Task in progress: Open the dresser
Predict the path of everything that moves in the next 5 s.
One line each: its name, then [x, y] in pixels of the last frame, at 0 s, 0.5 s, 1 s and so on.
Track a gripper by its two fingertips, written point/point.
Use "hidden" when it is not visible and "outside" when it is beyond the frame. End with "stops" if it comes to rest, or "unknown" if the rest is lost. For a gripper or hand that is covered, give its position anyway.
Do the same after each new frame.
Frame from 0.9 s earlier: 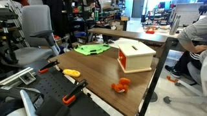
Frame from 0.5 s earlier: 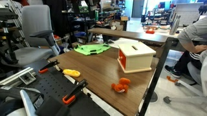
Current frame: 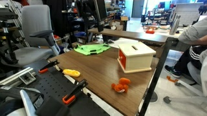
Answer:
gripper: [101, 31]/[89, 28] [106, 46]/[96, 42] [114, 54]/[105, 49] [119, 60]/[111, 54] [122, 63]/[114, 56] [121, 65]/[117, 62] [119, 64]/[119, 63] [121, 64]/[118, 61] [122, 62]/[115, 56] [121, 61]/[113, 54] [120, 60]/[113, 52]

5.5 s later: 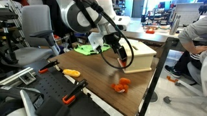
wooden drawer with red front: [130, 58] [130, 58] [130, 58] [129, 58] [128, 59] [124, 59] [121, 60] stops
gripper: [124, 61]/[116, 53] [124, 63]/[117, 56] [122, 63]/[119, 60] [121, 62]/[119, 60] [118, 63]/[116, 61] [113, 64]/[111, 62] [110, 65]/[108, 63] [106, 69]/[102, 66] [101, 73]/[93, 67] [97, 62]/[88, 57] [92, 46]/[82, 42]

